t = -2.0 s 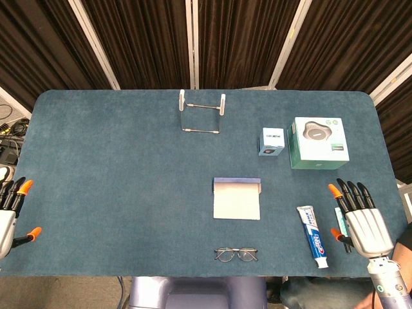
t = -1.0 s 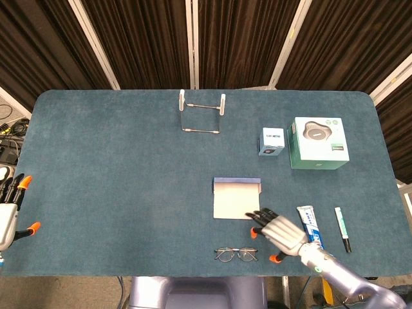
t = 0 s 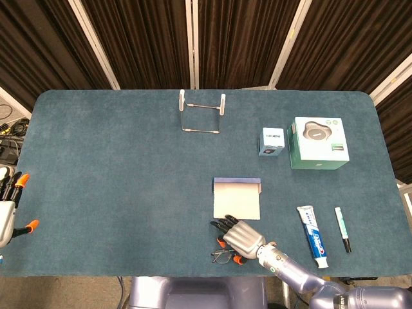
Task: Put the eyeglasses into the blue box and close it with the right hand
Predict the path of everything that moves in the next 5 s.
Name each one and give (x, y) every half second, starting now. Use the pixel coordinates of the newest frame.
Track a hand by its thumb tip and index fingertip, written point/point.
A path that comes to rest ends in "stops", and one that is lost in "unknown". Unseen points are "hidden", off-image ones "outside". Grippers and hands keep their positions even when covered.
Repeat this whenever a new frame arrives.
thin-framed eyeglasses: (233, 256) (233, 256) (232, 252) (226, 225) (230, 201) (236, 190) (240, 191) (240, 192) (240, 189) stops
right robot hand: (235, 258)/(223, 247) (239, 257)/(231, 249) (236, 252)/(233, 249) (229, 228)/(227, 225) (232, 205)/(230, 201) (238, 194)/(236, 190) (242, 198)/(232, 176) (238, 200)/(222, 166) (238, 191)/(223, 158) (238, 191)/(224, 157) (247, 217)/(232, 190)

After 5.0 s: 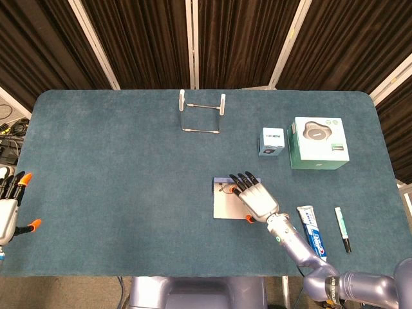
thin-framed eyeglasses: (240, 189) (240, 189) (240, 189) (240, 189) (240, 189) (239, 187) (237, 176) (235, 165) (235, 163) (235, 171) (236, 201)
blue glasses box: (237, 198) (237, 198) (237, 198) (237, 198) (237, 198) (236, 196) (235, 186) (233, 172) (233, 166) (233, 175) (235, 202)
right robot hand: (247, 217)/(232, 190) (242, 221)/(229, 197) (238, 222)/(225, 199) (237, 220)/(225, 198) (237, 220)/(225, 199) (238, 218)/(227, 198) (236, 207)/(228, 190) (236, 190)/(229, 175) (237, 180)/(232, 166) (238, 189)/(234, 179) (245, 209)/(237, 200)

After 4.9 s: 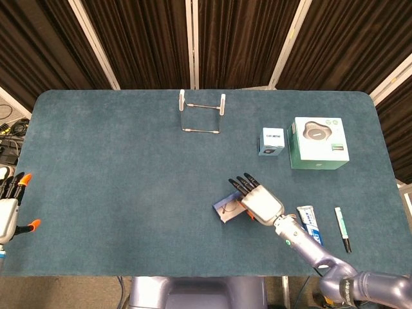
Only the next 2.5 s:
thin-framed eyeglasses: (239, 201) (227, 203) hidden hidden hidden hidden
blue glasses box: (238, 201) (226, 203) (221, 205) (221, 205) (221, 205) (225, 208)
right robot hand: (247, 210)/(239, 201) (234, 207)/(225, 196) (223, 209)/(200, 182) (228, 214)/(200, 184) (232, 222)/(202, 193) (231, 222)/(209, 202)

